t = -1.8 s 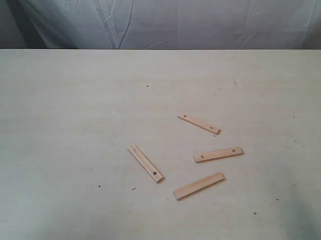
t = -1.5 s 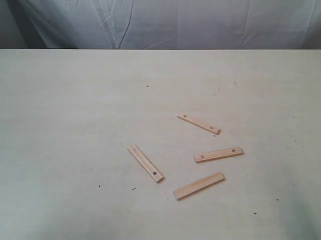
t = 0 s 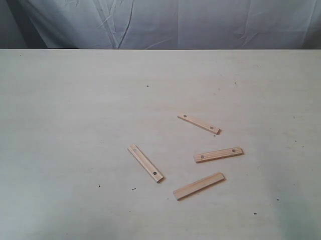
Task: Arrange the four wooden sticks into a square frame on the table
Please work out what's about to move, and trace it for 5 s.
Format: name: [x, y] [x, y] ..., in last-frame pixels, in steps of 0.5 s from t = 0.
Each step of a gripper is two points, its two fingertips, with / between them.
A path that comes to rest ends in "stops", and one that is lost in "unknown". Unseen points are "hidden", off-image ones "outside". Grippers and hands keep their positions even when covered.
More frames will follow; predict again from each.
thin wooden stick with two dots: [199, 125] [199, 125] [199, 125] [199, 125] [199, 125] [197, 123] [186, 123] [179, 122] stops
robot's right gripper: outside outside [266, 107]/[266, 107] [189, 114]/[200, 106] [194, 126]/[203, 116] [195, 126]/[199, 120] [177, 128]/[178, 120] [174, 127]/[176, 113] [187, 128]/[204, 128] [201, 135]/[228, 148] [210, 135]/[236, 152]

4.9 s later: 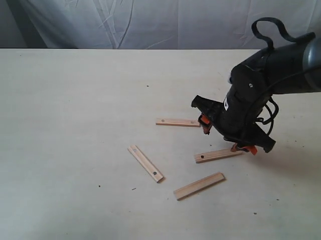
wooden stick with two dots: [219, 155] [219, 155] [218, 143] [220, 119] [218, 122] [214, 130] [213, 130] [222, 120] stops
robot's left gripper: outside outside outside outside outside outside [56, 125]/[56, 125] [141, 157]/[141, 157] [156, 170]/[157, 170] [156, 180]/[156, 180] [152, 167]/[153, 167]
robot's right gripper: [208, 131]/[234, 148] [205, 147]/[228, 165] [212, 145]/[221, 150] [214, 117]/[225, 119] [212, 121]/[223, 121] [209, 130]/[219, 130] [207, 131]/[218, 131] [216, 122]/[226, 122] stops

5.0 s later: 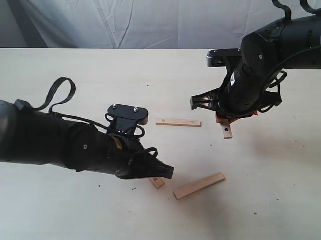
wooden stick with two dots: [223, 119] [222, 119] [222, 118] [221, 118] [221, 119] [220, 119] [215, 121] stops
wooden stick with two dots: [146, 169] [146, 170] hidden [145, 174] hidden hidden [149, 182] [142, 181] [128, 180] stops
robot's left gripper: [152, 167]/[153, 167] [159, 168]/[159, 168] [157, 176]/[157, 176] [155, 168]/[155, 168] [166, 181]/[166, 181] [157, 188]/[158, 188] [154, 186]/[154, 187] [151, 189]/[152, 189] [135, 173]/[135, 174] [119, 165]/[136, 170] [120, 180]/[133, 183]
robot's right gripper: [218, 120]/[228, 120] [217, 119]/[227, 118] [216, 119]/[227, 118] [215, 118]/[226, 118] [215, 119]/[225, 119] [215, 119]/[225, 118] [209, 122]/[220, 122] stops

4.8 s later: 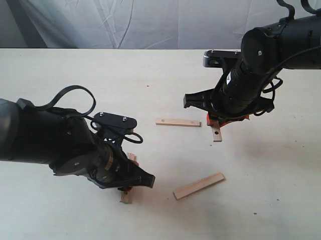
thin wooden stick with two dots: [179, 122] [179, 122] [179, 122] [179, 122] [179, 122] [179, 122] [179, 120] [179, 117] [180, 114] [180, 113] [175, 117]
wooden stick with two dots: [214, 122] [214, 122] [210, 126] [206, 130] [203, 134] [196, 135] [197, 128] [207, 119] [220, 112] [226, 109] [216, 117]
wooden stick with two dots: [129, 178] [126, 178] [126, 168] [127, 159] [127, 149] [134, 138] [139, 132] [147, 131] [159, 132] [164, 131] [158, 133]
robot's left gripper: [115, 177]/[135, 183] [127, 179]/[131, 180] [120, 171]/[139, 176] [118, 177]/[131, 182] [123, 152]/[133, 155] [132, 139]/[142, 139] [134, 138]/[143, 138] [144, 135]/[153, 133] [162, 136]/[172, 134] [158, 135]/[167, 133] [151, 140]/[160, 140]
robot's right gripper: [208, 123]/[219, 123] [208, 122]/[219, 123] [208, 123]/[219, 123] [209, 125]/[220, 125] [197, 135]/[207, 135] [190, 136]/[200, 136] [194, 133]/[203, 132] [211, 113]/[220, 112] [222, 110]/[232, 110] [222, 111]/[232, 110] [214, 114]/[223, 114]

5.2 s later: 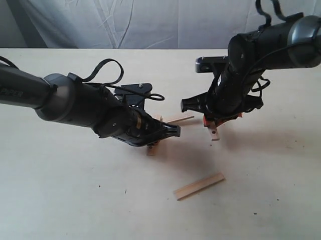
wooden stick with two dots: [210, 121] [192, 126] [188, 130] [184, 134] [185, 133] [185, 133] [184, 133] [185, 133] [186, 135] stops
robot's right gripper: [205, 124]/[215, 124] [186, 128]/[195, 129] [178, 131]/[190, 132] [183, 119]/[196, 121] [184, 128]/[197, 130] [179, 134]/[192, 136] [178, 138]/[190, 140] [179, 140]/[188, 141] [180, 145]/[190, 147] [175, 141]/[193, 146] [181, 121]/[199, 127]

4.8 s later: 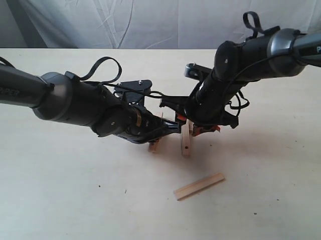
plain wooden stick: [199, 186] [199, 186] [199, 186] [199, 186] [199, 186] [199, 186] [199, 186] [199, 187] [194, 183] [171, 152] [167, 145]
robot's left gripper: [152, 135]/[162, 135] [147, 138]/[161, 138] [114, 114]/[122, 115] [108, 134]/[108, 134] [111, 131]/[111, 131] [86, 116]/[86, 116] [53, 122]/[54, 123] [56, 120]/[56, 120] [58, 119]/[58, 119] stops
robot's right gripper: [175, 129]/[193, 135] [183, 121]/[201, 127] [204, 134]/[205, 134] [195, 150]/[195, 150] [187, 154]/[187, 154] [205, 164]/[205, 164] [194, 189]/[195, 168] [201, 199]/[196, 179] [201, 198]/[199, 187] [161, 150]/[161, 140] [160, 152]/[161, 143]

